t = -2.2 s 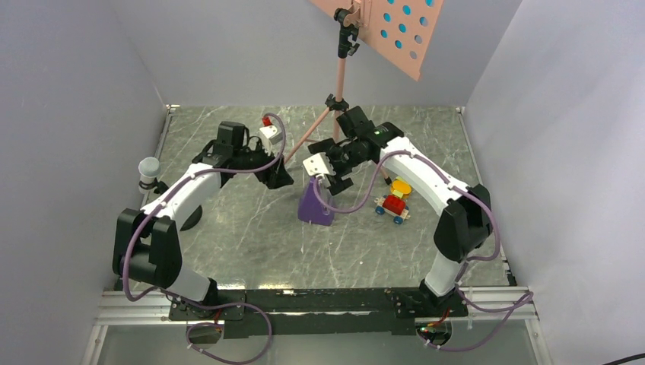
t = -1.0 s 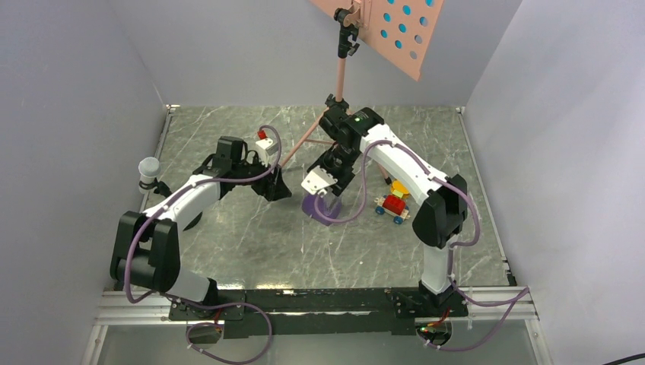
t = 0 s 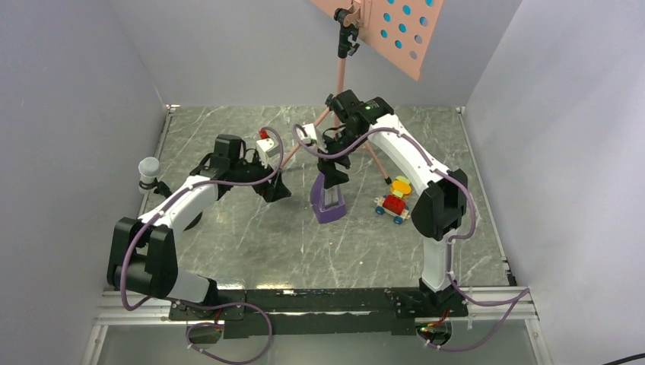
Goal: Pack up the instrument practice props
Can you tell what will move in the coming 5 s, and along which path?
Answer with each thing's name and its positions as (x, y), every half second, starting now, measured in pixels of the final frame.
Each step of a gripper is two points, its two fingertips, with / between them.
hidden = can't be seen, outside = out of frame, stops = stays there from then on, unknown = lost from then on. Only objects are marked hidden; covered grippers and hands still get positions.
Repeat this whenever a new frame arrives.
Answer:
purple metronome: (329, 199) (329, 199) (342, 191) (345, 190) (345, 189) (345, 188) (352, 196) (360, 206) (361, 208) (372, 219) (409, 240)
robot's left gripper: (279, 178)/(291, 194) (285, 186)/(293, 206) (303, 189)/(307, 213) (319, 176)/(320, 201) (323, 185)/(324, 206) (323, 188)/(324, 201) (316, 185)/(321, 209) (311, 190)/(317, 213) stops
robot's right gripper: (324, 188)/(319, 167) (326, 189)/(321, 176) (357, 179)/(356, 167) (360, 181)/(361, 169) (358, 180)/(359, 168) (355, 177)/(357, 165) (352, 181)/(352, 170) (359, 195)/(358, 180) (361, 192)/(361, 184) (376, 204)/(375, 192) (422, 229)/(421, 216)

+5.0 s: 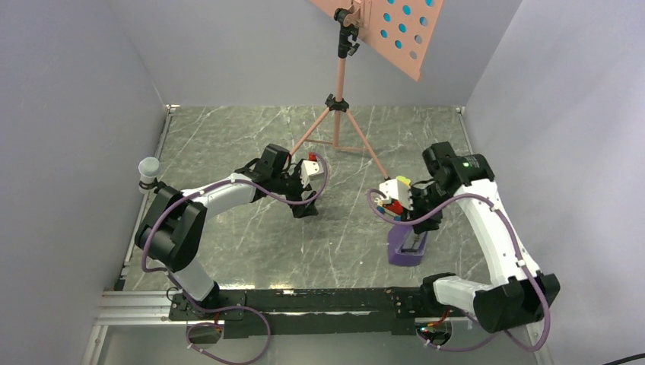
purple metronome: (407, 241) (425, 233) (444, 226) (451, 223) stops
pink music stand: (350, 83) (350, 83) (350, 83) (350, 83) (350, 83) (349, 84) (338, 89) (330, 92) (321, 96) (300, 103) (290, 106)
blue sheet of music: (401, 22) (401, 22) (401, 22) (401, 22) (401, 22) (401, 23) (386, 31) (372, 35) (353, 40) (307, 49) (278, 52)
robot's left gripper: (312, 190)/(318, 213) (314, 190)/(320, 213) (306, 184)/(316, 205) (289, 137)/(308, 153) (300, 125)/(314, 141) (296, 126)/(310, 141) (278, 121)/(294, 136) (244, 136)/(268, 148) (274, 136)/(297, 147) (252, 143)/(277, 150) (261, 163)/(283, 172)
robot's right gripper: (416, 230)/(415, 218) (460, 217)/(460, 205) (452, 199)/(459, 170) (398, 167)/(413, 147) (364, 155)/(376, 138) (348, 158)/(356, 138) (333, 177)/(338, 155) (332, 197)/(335, 174) (334, 174)/(339, 152) (310, 203)/(315, 179) (309, 199)/(313, 173)

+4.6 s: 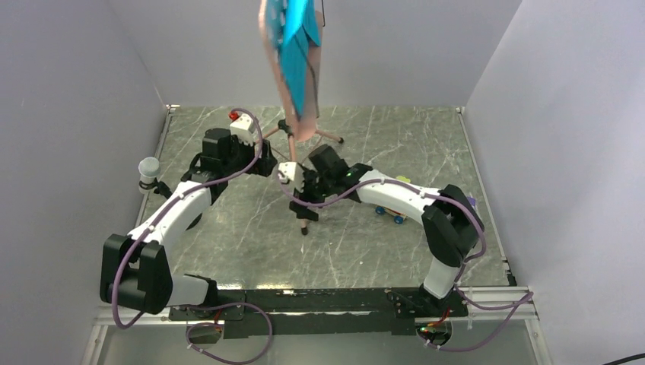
pink music stand: (294, 105) (288, 107) (287, 107) (284, 104) (280, 101) (277, 98) (280, 94) (320, 88) (336, 86) stops
blue sheet of music: (293, 52) (271, 52) (267, 52) (262, 50) (256, 48) (250, 46) (252, 44) (298, 42) (313, 39) (306, 41) (306, 41)
blue sheet of music: (310, 18) (307, 19) (306, 19) (307, 19) (314, 19) (322, 19) (338, 21) (400, 30) (427, 36) (426, 41) (426, 41)
red toy car with blue wheels: (392, 208) (392, 208) (392, 208) (392, 208) (392, 208) (392, 208) (392, 208) (393, 209) (402, 218) stops
robot's left gripper: (252, 153)/(276, 160) (265, 165)/(286, 174) (270, 168)/(291, 174) (265, 166)/(288, 171) (257, 166)/(281, 172) (257, 166)/(280, 174) (251, 173)/(275, 181) (256, 168)/(280, 176) (256, 168)/(279, 176) (252, 162)/(276, 173) (241, 147)/(265, 168)
robot's right gripper: (297, 216)/(301, 190) (325, 180)/(331, 154) (308, 159)/(313, 135) (310, 153)/(312, 137) (308, 158)/(313, 136) (304, 141)/(304, 139) (321, 147)/(321, 145) (355, 163)/(357, 161) (359, 168)/(361, 166) (345, 197)/(363, 180) (356, 187)/(371, 158)

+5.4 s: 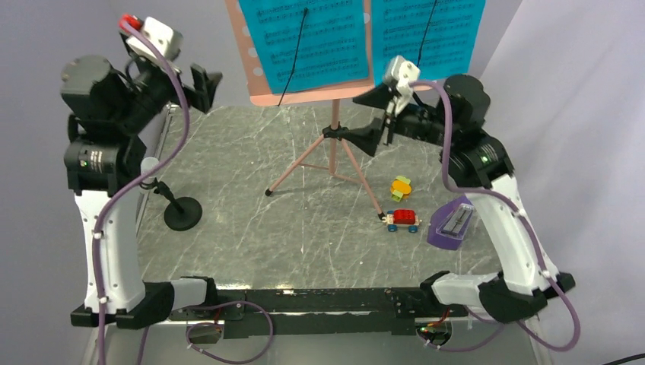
blue sheet of music: (306, 41) (299, 41) (290, 41) (290, 41) (288, 41) (284, 40) (217, 10) (168, 44) (196, 97) (225, 126) (231, 140)
robot's left gripper: (180, 50)/(220, 72) outside/(217, 18) outside outside outside outside outside outside (177, 57)/(177, 57) (208, 78)/(208, 78) (199, 96)/(199, 96)
robot's right gripper: (338, 132)/(351, 100) (289, 101)/(305, 72) (269, 91)/(286, 61) (268, 92)/(282, 61) (268, 94)/(282, 61) (266, 96)/(280, 63) (265, 98)/(278, 64) (290, 101)/(311, 64) (328, 134)/(350, 92) (338, 141)/(361, 101) (340, 141)/(362, 102)

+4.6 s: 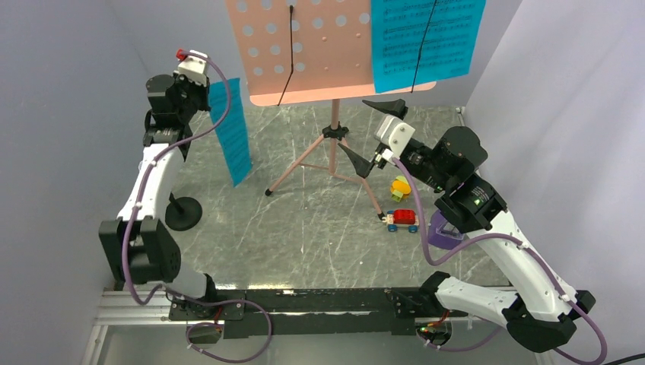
blue sheet of music: (230, 130) (232, 142) (222, 157) (225, 157) (209, 154) (210, 170) (222, 180) (231, 179) (222, 164) stops
robot's left gripper: (208, 83)/(208, 83) (197, 99)/(197, 99) (193, 113)/(193, 113) (201, 114)/(201, 114) (195, 95)/(195, 95) (221, 144)/(221, 144) (212, 129)/(212, 129) (208, 129)/(208, 129) (207, 116)/(207, 116) (195, 96)/(210, 109) (172, 101)/(202, 112)
robot's right gripper: (339, 141)/(362, 101) (340, 142)/(362, 103) (338, 146)/(359, 107) (340, 145)/(361, 107) (340, 146)/(360, 108) (335, 144)/(355, 107) (334, 146)/(354, 109) (341, 146)/(362, 110) (346, 143)/(368, 107) (346, 144)/(366, 106) (380, 87)/(415, 53)

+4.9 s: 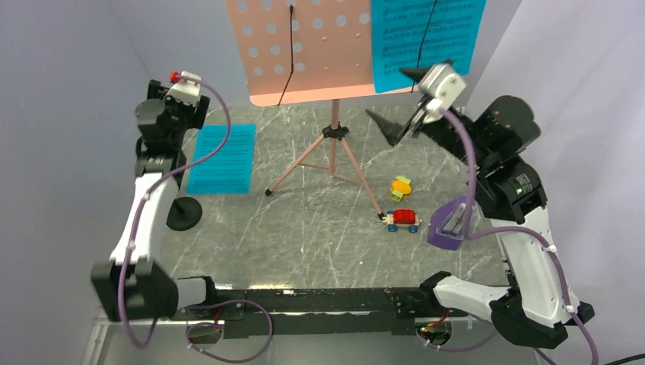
robot's left gripper: (167, 92)/(197, 102) (237, 133)/(250, 157) (318, 89)/(324, 118) (345, 23)/(367, 50) (361, 31)/(385, 51) (369, 36)/(384, 54) (368, 40)/(382, 56) (367, 23)/(384, 40) (378, 28)/(392, 48) (382, 16)/(396, 37) (380, 15)/(395, 33)
robot's right gripper: (368, 107)/(399, 68) (407, 57)/(444, 37) (400, 66)/(428, 45) (389, 68)/(410, 42) (387, 82)/(402, 51) (387, 86)/(401, 53) (387, 87)/(401, 54) (387, 87)/(401, 54) (387, 87)/(401, 53) (386, 88)/(400, 56) (383, 89)/(396, 57)

